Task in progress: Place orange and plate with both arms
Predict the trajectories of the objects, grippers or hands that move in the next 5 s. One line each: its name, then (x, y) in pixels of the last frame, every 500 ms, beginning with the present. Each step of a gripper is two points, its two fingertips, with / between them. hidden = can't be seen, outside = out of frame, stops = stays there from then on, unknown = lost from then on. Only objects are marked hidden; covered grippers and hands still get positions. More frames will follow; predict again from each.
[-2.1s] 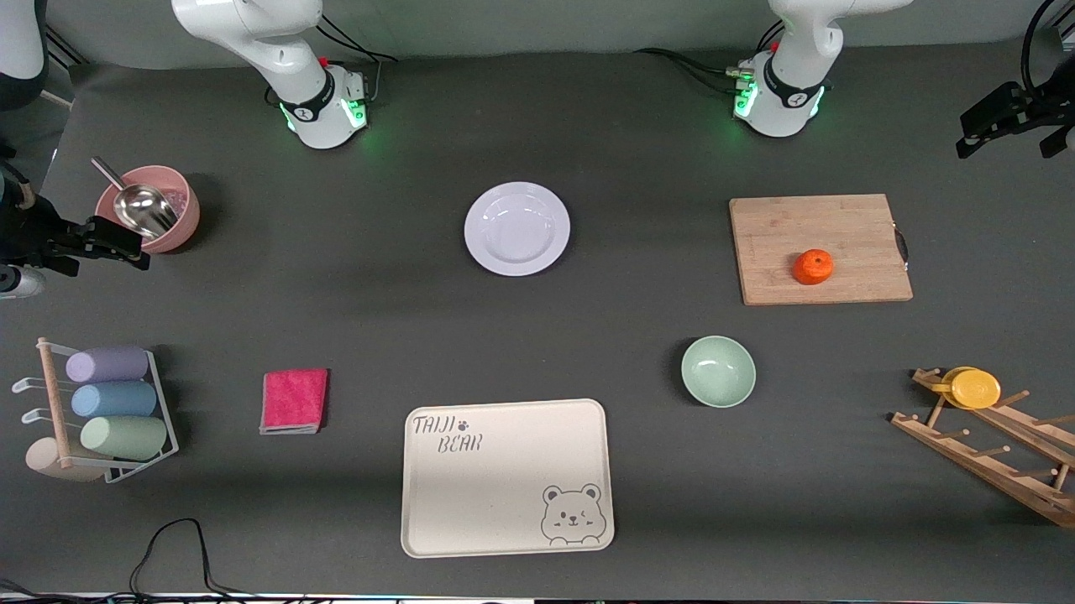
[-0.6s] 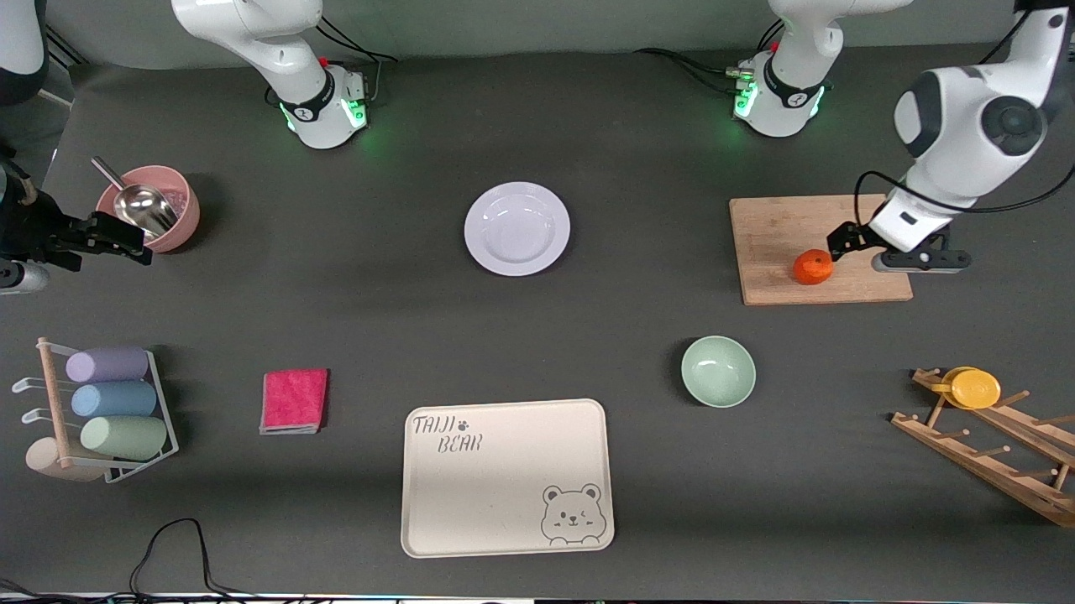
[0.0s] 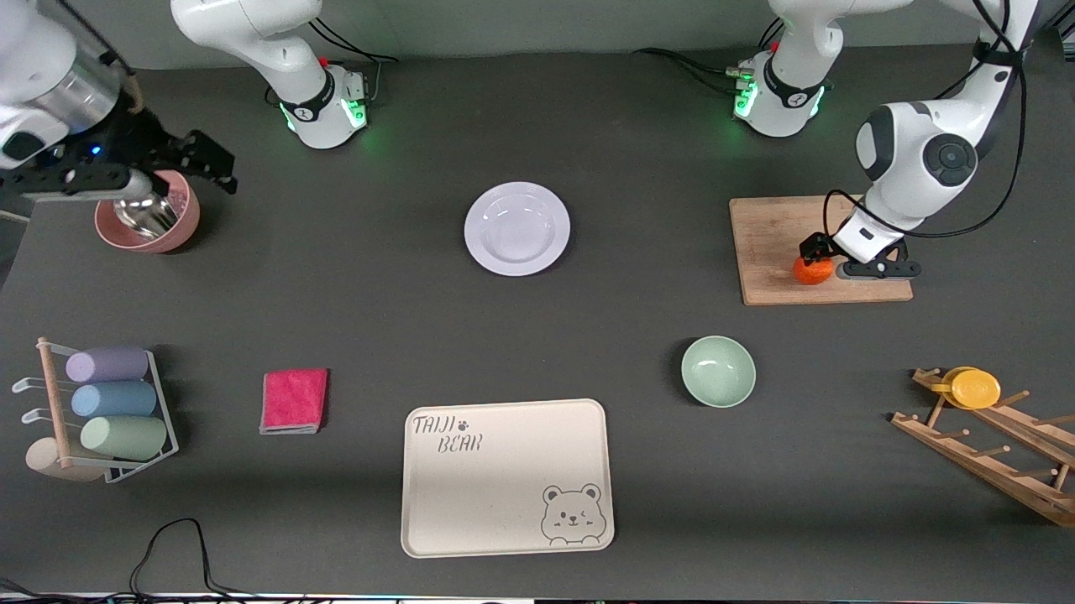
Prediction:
orange: (813, 267) (813, 267) (813, 267) (810, 265) (796, 257) (706, 212) (573, 209) (520, 214) (518, 222) stops
robot's left gripper: (808, 262)/(853, 262) (802, 263)/(845, 263) (798, 263)/(840, 262) (798, 265)/(828, 264) (783, 256)/(817, 253) (684, 202)/(721, 194) (551, 206)/(585, 199) (500, 210)/(529, 205) (500, 227)/(531, 221) (495, 232)/(538, 222) (595, 266)/(650, 249)
robot's right gripper: (171, 191)/(234, 189) (215, 155)/(274, 150) (261, 156)/(313, 146) (306, 177)/(347, 159) (352, 197)/(377, 175) (385, 226)/(396, 203) (405, 241)/(413, 222) (409, 236)/(417, 220) (410, 239)/(418, 224) stops

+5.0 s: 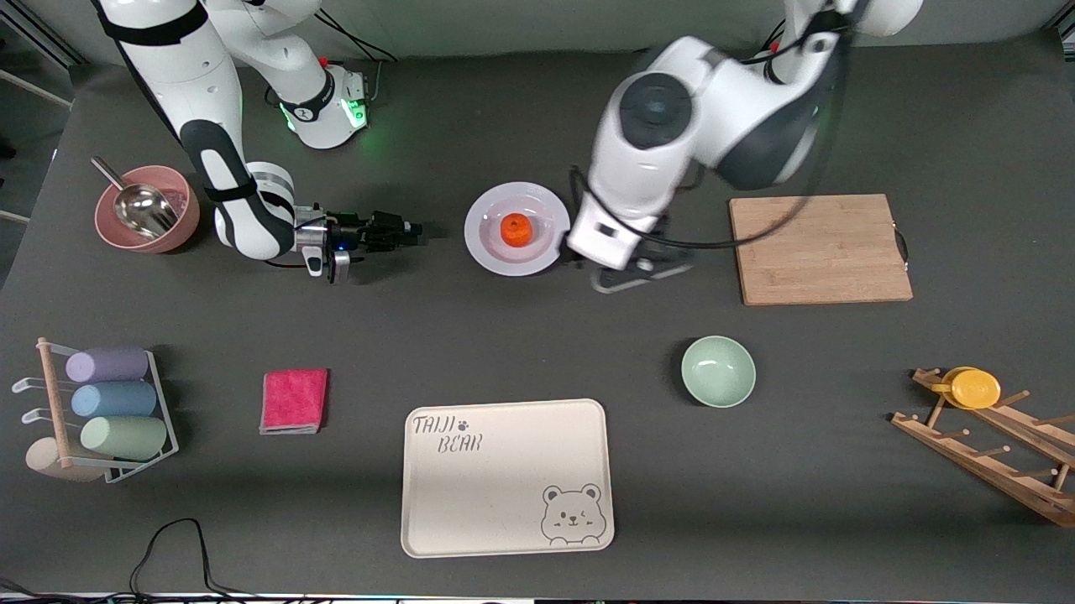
orange: (516, 230) (516, 230) (516, 230) (516, 230) (516, 230) (524, 233) (528, 238) (526, 241) (519, 340) (525, 419) (521, 450)
white round plate: (517, 228) (517, 228) (517, 228) (517, 228) (518, 228) (524, 230) (526, 234) (524, 237) (518, 332) (524, 413) (521, 444)
robot's left gripper: (579, 263)/(633, 247) (793, 285)/(856, 264) (920, 221)/(989, 215) (926, 172)/(993, 169) (923, 169)/(991, 166) (922, 166)/(993, 164) (918, 166)/(988, 165) stops
robot's right gripper: (417, 239)/(421, 229) (419, 241)/(423, 231) (444, 239)/(447, 229) (465, 241)/(469, 231) (474, 242)/(478, 234) (481, 241)/(481, 240) (488, 239)/(488, 238) (474, 245)/(474, 244) (460, 341)/(460, 341) (463, 422)/(463, 422) (459, 460)/(459, 460)

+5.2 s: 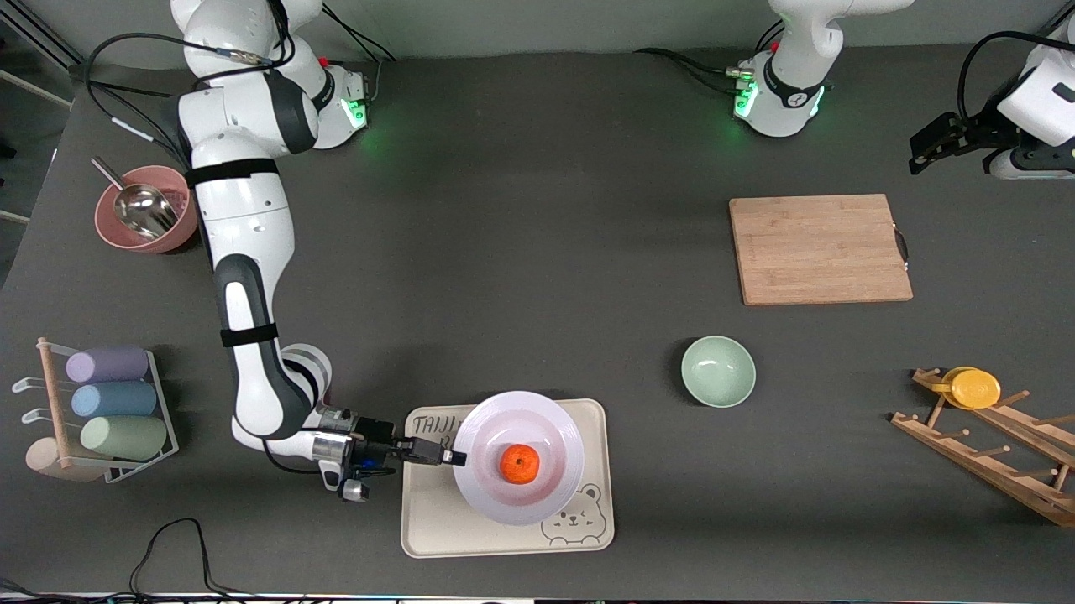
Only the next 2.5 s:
robot's right gripper: (465, 460)/(466, 460) (469, 455)/(469, 454) (466, 456)/(469, 452) (445, 456)/(454, 448) (350, 446)/(374, 434) (183, 356)/(233, 338)

